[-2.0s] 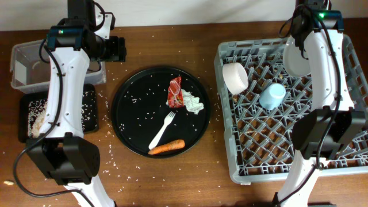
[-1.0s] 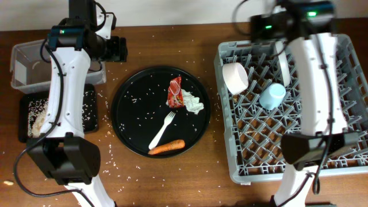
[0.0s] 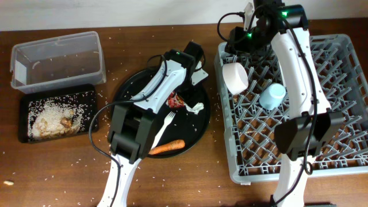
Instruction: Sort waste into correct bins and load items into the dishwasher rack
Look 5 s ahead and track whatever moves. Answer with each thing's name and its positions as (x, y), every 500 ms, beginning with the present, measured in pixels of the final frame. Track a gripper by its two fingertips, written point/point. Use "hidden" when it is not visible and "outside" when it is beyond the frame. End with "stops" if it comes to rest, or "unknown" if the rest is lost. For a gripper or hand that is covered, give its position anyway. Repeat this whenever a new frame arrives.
red wrapper: (175, 94) (169, 89) (139, 69) (82, 47) (75, 56) (72, 75) stops
crumpled white napkin: (191, 102) (183, 91) (154, 66) (95, 36) (85, 43) (86, 63) stops
orange carrot: (167, 147) (167, 147) (167, 147) (167, 147) (167, 147) (167, 147) (167, 147) (167, 147) (167, 147) (159, 142) (115, 118)
robot's left gripper: (178, 89)/(195, 104) (181, 100)/(181, 100) (146, 57)/(146, 57) (88, 38)/(88, 38) (76, 47)/(78, 47) (60, 50)/(82, 46) (136, 79)/(155, 84) (148, 98)/(165, 104) (165, 136)/(176, 147) (168, 141)/(174, 148) (171, 123)/(174, 126)
robot's right gripper: (226, 50)/(240, 52) (226, 50)/(240, 52) (226, 51)/(240, 53) (226, 51)/(240, 53) (226, 50)/(240, 53) (226, 50)/(241, 53) (232, 54)/(256, 55) (218, 57)/(240, 55) (235, 65)/(257, 66) stops

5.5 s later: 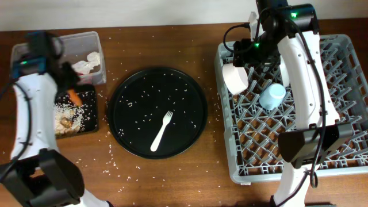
orange carrot: (71, 93) (68, 113) stops
white plastic fork: (162, 131) (162, 131) (162, 131) (160, 130) (164, 122) (220, 99) (247, 108) (248, 117) (250, 125) stops
robot's left gripper: (68, 88)/(73, 86) (58, 117)/(64, 104) (53, 105)/(70, 88) (57, 106)/(75, 89) stops
robot's right gripper: (234, 64)/(257, 63) (234, 62)/(256, 62) (160, 103)/(180, 102) (155, 120)/(171, 123) (162, 118)/(163, 118) (236, 70)/(237, 70) (237, 93)/(247, 91) (259, 73)/(300, 68) (274, 99)/(310, 97) (259, 126)/(290, 122) (259, 126)/(290, 122)

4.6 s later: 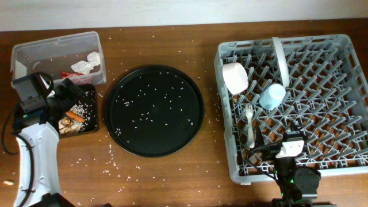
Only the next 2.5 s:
robot's left gripper: (56, 108)/(77, 88) (51, 98)/(77, 83) (76, 130)/(109, 127) (78, 135)/(111, 131) stops

